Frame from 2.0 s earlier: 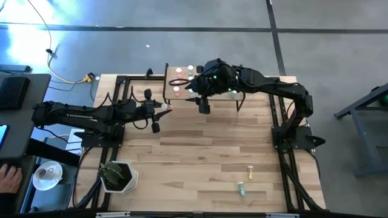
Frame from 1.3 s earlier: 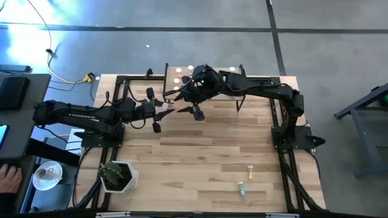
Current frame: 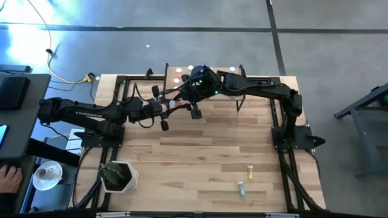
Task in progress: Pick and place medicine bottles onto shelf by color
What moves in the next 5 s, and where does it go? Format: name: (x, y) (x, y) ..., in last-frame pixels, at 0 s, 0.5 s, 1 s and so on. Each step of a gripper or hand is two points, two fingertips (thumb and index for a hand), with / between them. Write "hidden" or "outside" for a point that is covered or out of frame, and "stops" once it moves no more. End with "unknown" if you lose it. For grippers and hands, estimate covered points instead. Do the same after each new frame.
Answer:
pink bottle with white cap: (175, 104) (175, 104) (174, 105) (171, 110) (168, 114) (168, 115) (168, 115) hidden hidden hidden (169, 116)
human hand: (6, 165)/(14, 167) (6, 165)/(14, 167) (6, 165)/(14, 167) (6, 165)/(14, 167) (6, 165)/(14, 167) (6, 165)/(14, 167) (6, 165)/(14, 167) (6, 165)/(14, 167) (8, 167)/(15, 166) (12, 168)/(17, 165) (15, 170)/(19, 163)
robot's left gripper: (180, 101)/(181, 105) (180, 100)/(181, 104) (180, 99)/(182, 106) (175, 98)/(177, 105) (169, 109)/(171, 116) (170, 116)/(169, 123) (168, 112)/(167, 119) (168, 113)/(166, 120) (162, 113)/(162, 120) (161, 112)/(162, 118) (161, 107)/(162, 113)
robot's right gripper: (176, 109)/(174, 101) (176, 107)/(175, 101) (176, 107)/(175, 102) (177, 107)/(176, 103) (180, 101)/(179, 95) (188, 98)/(187, 91) (191, 100)/(190, 94) (192, 101)/(191, 95) (194, 103)/(193, 97) stops

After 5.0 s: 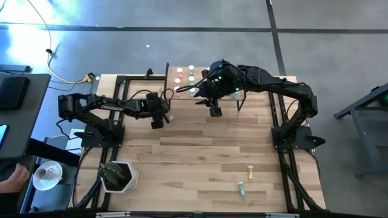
human hand: (15, 170)/(19, 163) (7, 165)/(20, 163) (7, 164)/(16, 164) (3, 165)/(14, 163) stops
robot's left gripper: (161, 107)/(162, 113) (162, 102)/(164, 107) (163, 106)/(164, 109) (163, 107)/(164, 109) (162, 110)/(162, 112) (158, 116)/(159, 119) (161, 116)/(162, 118) (158, 115)/(161, 119) (158, 113)/(162, 117) stops

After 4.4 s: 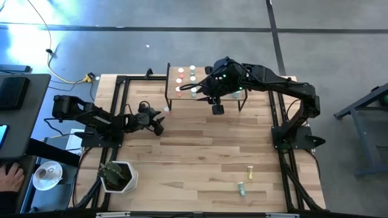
pink bottle with white cap: (167, 111) (167, 111) (167, 111) (167, 111) (167, 111) (167, 111) (167, 111) (167, 111) (169, 114) (172, 122) (175, 123)
robot's left gripper: (161, 113)/(165, 117) (161, 112)/(165, 118) (162, 112)/(167, 117) (161, 110)/(166, 116) (163, 111)/(167, 117) (165, 110)/(170, 116) (166, 108)/(170, 114) (167, 110)/(169, 112) (171, 114)/(172, 117) (176, 122)/(177, 125) (178, 124)/(179, 127)
robot's right gripper: (198, 100)/(197, 94) (198, 100)/(197, 93) (198, 100)/(197, 94) (198, 100)/(197, 94) (198, 100)/(197, 94) (198, 100)/(197, 94) (198, 100)/(197, 94) (198, 100)/(197, 94) (198, 100)/(197, 93) (205, 103)/(204, 97) (205, 114)/(204, 109)

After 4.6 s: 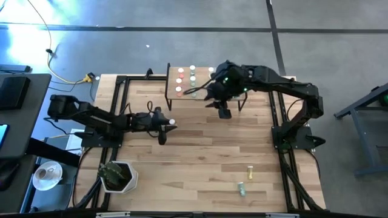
pink bottle with white cap: (173, 124) (175, 123) (178, 122) (179, 122) (180, 121) (183, 121) (188, 122) stops
robot's left gripper: (176, 123)/(177, 126) (179, 123)/(180, 127) (184, 121)/(184, 124) (184, 122)/(185, 126) (186, 121)/(186, 125) (187, 120)/(187, 124) (193, 121)/(193, 125) stops
robot's right gripper: (206, 106)/(205, 100) (204, 117)/(203, 111) (200, 129)/(200, 124) (197, 130)/(197, 123) (192, 128)/(191, 120) (192, 130)/(191, 121) (191, 128)/(191, 119) (192, 129)/(191, 122) stops

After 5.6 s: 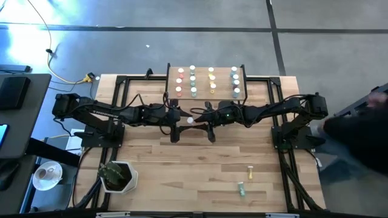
pink bottle with white cap: (191, 122) (193, 122) (193, 125) (193, 130) stops
robot's left gripper: (193, 117)/(193, 127) (184, 116)/(185, 126) (183, 119)/(183, 128) (184, 118)/(184, 126) (188, 122)/(187, 131) (191, 124)/(191, 132) (192, 126)/(191, 134) stops
robot's right gripper: (192, 126)/(192, 123) (193, 127)/(193, 124) (194, 132)/(194, 129) (194, 135)/(194, 132) (194, 135)/(194, 133) (195, 137)/(195, 134) (195, 137)/(195, 134) (194, 138)/(194, 135) (194, 138)/(194, 135) (194, 138)/(194, 135) (194, 137)/(194, 131)

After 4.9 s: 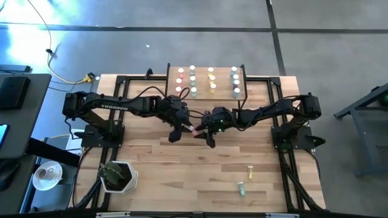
pink bottle with white cap: (193, 130) (190, 124) (185, 113) (176, 92) (168, 71) (171, 63) (175, 58) (176, 59) (176, 60) hidden hidden
robot's left gripper: (192, 127)/(192, 132) (191, 125)/(190, 130) (185, 112)/(185, 117) (176, 90)/(177, 95) (168, 66)/(170, 70) (172, 60)/(174, 64) (174, 56)/(176, 60) (176, 59)/(178, 63) (176, 61)/(178, 65) stops
robot's right gripper: (194, 137)/(194, 132) (196, 133)/(196, 126) (200, 126)/(199, 118) (203, 120)/(203, 112) stops

